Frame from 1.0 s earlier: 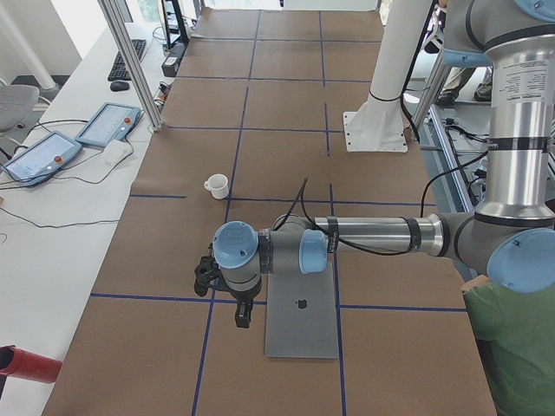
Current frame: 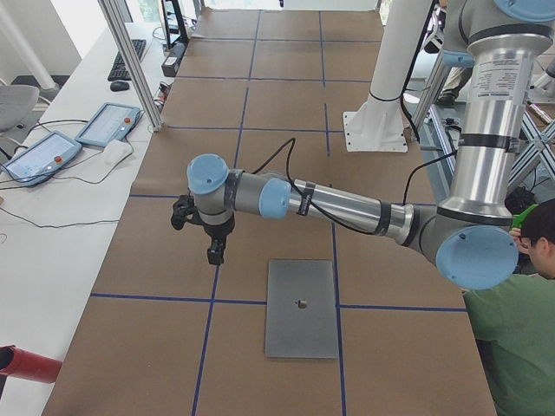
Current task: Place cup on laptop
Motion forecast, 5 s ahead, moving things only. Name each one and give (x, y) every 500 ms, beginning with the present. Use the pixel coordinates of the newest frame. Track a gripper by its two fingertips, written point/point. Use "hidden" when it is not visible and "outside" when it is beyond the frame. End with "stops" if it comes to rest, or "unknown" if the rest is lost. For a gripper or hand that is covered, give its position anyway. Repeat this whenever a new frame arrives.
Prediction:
white cup: hidden hidden (217, 185) (217, 185) (217, 185) (217, 185) (217, 185) (217, 185) (217, 185) (209, 181) (230, 208)
black robot gripper: (215, 264)/(217, 259) (214, 228)/(215, 223) (212, 191)/(213, 187) (209, 177)/(210, 173) (204, 181)/(205, 177) (199, 185)/(199, 181) (200, 186)/(201, 182) (202, 188)/(203, 184) (204, 189)/(205, 185) (196, 185)/(197, 181) (216, 212)/(217, 209)

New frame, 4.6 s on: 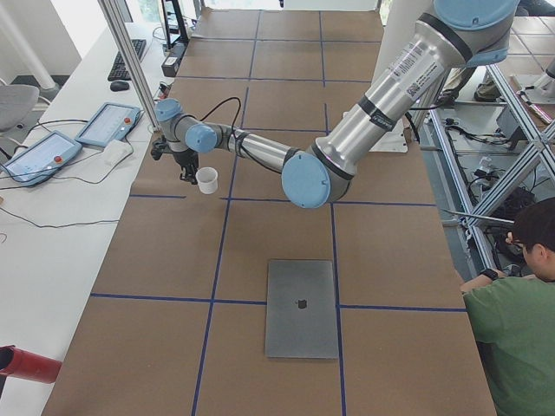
white cup: (206, 180) (238, 216) (269, 252) (292, 280) (296, 287) (300, 295) (303, 301) stops
black robot gripper: (193, 184)/(194, 180) (223, 221)/(224, 218) (252, 258)/(253, 255) (274, 287)/(275, 284) (276, 295)/(277, 291) (278, 303)/(279, 298) (272, 310)/(273, 304) (246, 313)/(247, 307) (231, 317)/(233, 311) (234, 322)/(236, 316) (235, 325)/(237, 319)

